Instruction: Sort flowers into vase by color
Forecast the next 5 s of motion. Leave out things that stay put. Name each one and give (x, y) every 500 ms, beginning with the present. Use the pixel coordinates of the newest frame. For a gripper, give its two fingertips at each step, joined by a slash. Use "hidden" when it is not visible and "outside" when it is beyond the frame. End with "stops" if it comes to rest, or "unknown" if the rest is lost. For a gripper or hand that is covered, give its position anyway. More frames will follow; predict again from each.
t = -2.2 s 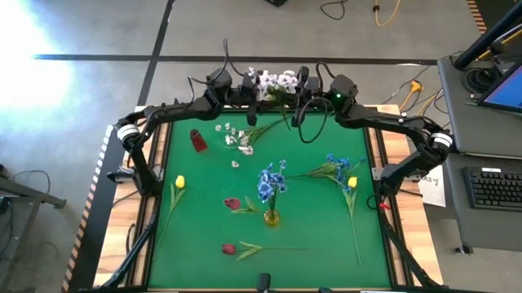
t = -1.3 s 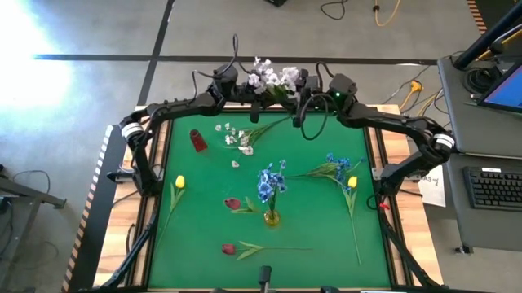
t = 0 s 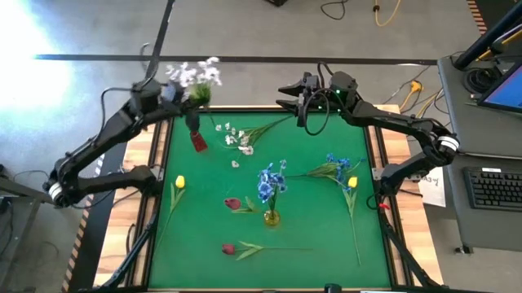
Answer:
white flower bunch: (197, 85) (172, 90) (176, 92) (178, 94) (189, 107) (192, 106) stops
robot's left gripper: (205, 99)/(205, 99) (181, 104)/(181, 104) (184, 108)/(184, 108) (185, 110)/(186, 110) (179, 112)/(186, 115) (170, 110)/(178, 114) (184, 126)/(189, 132) (186, 153)/(191, 158) (184, 182)/(192, 186) (179, 192)/(188, 196) (175, 193)/(184, 198)
robot's right gripper: (277, 101)/(278, 91) (277, 101)/(278, 91) (277, 101)/(278, 91) (277, 101)/(278, 91) (277, 103)/(278, 93) (280, 112)/(282, 103) (293, 140)/(295, 133) (295, 146)/(297, 138) stops

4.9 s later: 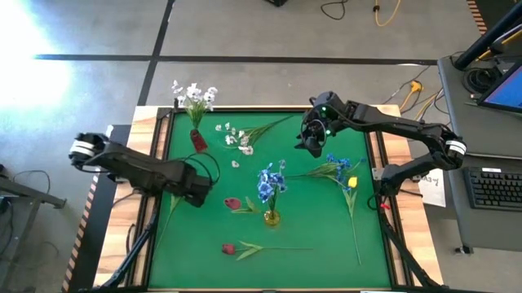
yellow tulip: (175, 200) (175, 200) (182, 199) (188, 172) (188, 129) (184, 100) (181, 99) (181, 103) (181, 100) (183, 100) (187, 101)
robot's left gripper: (176, 192)/(185, 197) (174, 194)/(180, 198) (189, 192)/(189, 192) (209, 167)/(209, 167) (194, 111)/(194, 111) (189, 89)/(189, 89) (177, 90)/(177, 90) (178, 94)/(178, 94) (178, 91)/(178, 91) (180, 91)/(180, 91) (186, 94)/(186, 94)

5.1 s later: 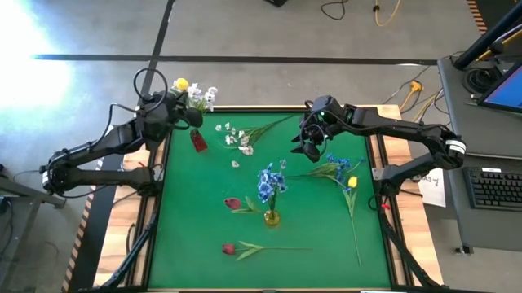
yellow tulip: (188, 101) (188, 102) (188, 104) (187, 106) (187, 109) stops
robot's left gripper: (186, 94)/(186, 94) (187, 95)/(187, 95) (186, 97)/(187, 98) (182, 97)/(191, 99) (182, 98)/(194, 102) (184, 108)/(196, 113) (182, 116)/(194, 121) (184, 123)/(194, 130) (196, 144)/(203, 155) (205, 159)/(211, 172) (208, 160)/(214, 173)
robot's right gripper: (291, 151)/(292, 142) (291, 151)/(292, 142) (291, 151)/(292, 142) (291, 151)/(292, 142) (291, 151)/(292, 142) (291, 151)/(292, 142) (291, 151)/(292, 142) (291, 151)/(292, 143) (304, 159)/(308, 151) (312, 176)/(313, 165) (312, 173)/(314, 164)

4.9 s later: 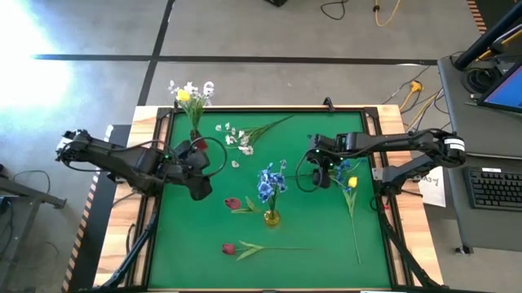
blue flower bunch with long sprigs: (330, 170) (330, 170) (330, 170) (330, 170) (330, 170) (330, 170) (330, 170) (327, 170) (319, 149) (316, 128) (320, 117)
robot's left gripper: (207, 160)/(213, 173) (209, 160)/(214, 174) (210, 159)/(216, 173) (212, 159)/(217, 173) (212, 159)/(218, 173) (212, 154)/(218, 167) (212, 154)/(218, 167) (215, 151)/(220, 164) (215, 145)/(219, 158) (213, 137)/(218, 151) (223, 138)/(226, 152)
robot's right gripper: (312, 174)/(314, 164) (310, 174)/(313, 164) (298, 150)/(302, 139) (288, 125)/(294, 116) (305, 167)/(306, 158) (311, 176)/(312, 166) (310, 181)/(312, 172) (307, 174)/(307, 174) (292, 146)/(292, 146) (283, 130)/(283, 129) (304, 113)/(304, 112)

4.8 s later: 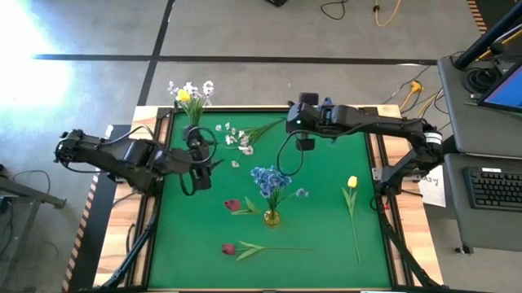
blue flower bunch with long sprigs: (319, 120) (321, 113) (323, 108) (323, 108) (323, 108) (323, 108) (307, 111) (284, 114) (264, 116) (252, 119) (259, 117)
robot's left gripper: (219, 144)/(222, 158) (231, 126)/(234, 141) (255, 108)/(257, 123) (272, 101)/(271, 115) (273, 102)/(272, 112) (272, 106)/(272, 107) (272, 107)/(272, 107) (259, 105)/(259, 105) (244, 107)/(244, 107) (243, 108)/(243, 108) (252, 107)/(252, 107)
robot's right gripper: (297, 119)/(297, 119) (303, 108)/(303, 107) (297, 107)/(297, 107) (297, 107)/(297, 107) (297, 107)/(297, 107) (297, 108)/(297, 107) (297, 110)/(299, 101) (304, 101)/(309, 89) (297, 105)/(302, 94) (263, 113)/(266, 99) (250, 117)/(252, 104)

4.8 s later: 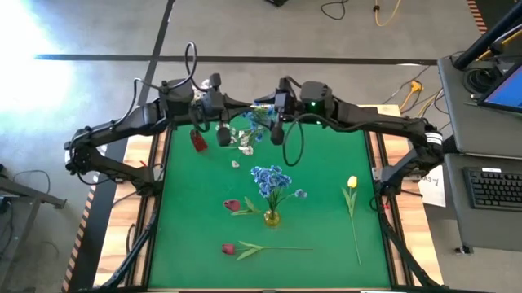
blue flower bunch with long sprigs: (256, 119) (262, 113) (269, 102) (264, 90) (247, 91) (243, 92) (244, 92) (243, 96) (236, 95) (224, 98) (223, 108)
robot's left gripper: (251, 108)/(251, 108) (252, 106)/(252, 106) (231, 115)/(232, 117) (224, 124)/(225, 126) (226, 123)/(226, 132) (240, 108)/(242, 123) (249, 108)/(250, 116) (248, 111)/(248, 113) (246, 107)/(246, 108) (232, 108)/(232, 109) (236, 123)/(236, 124)
robot's right gripper: (252, 119)/(255, 103) (251, 112)/(252, 110) (264, 98)/(264, 98) (253, 121)/(253, 121) (237, 129)/(237, 129) (238, 130)/(238, 130) (237, 132)/(237, 132) (238, 133)/(236, 133) (241, 128)/(238, 127) (257, 108)/(256, 103) (277, 124)/(280, 110)

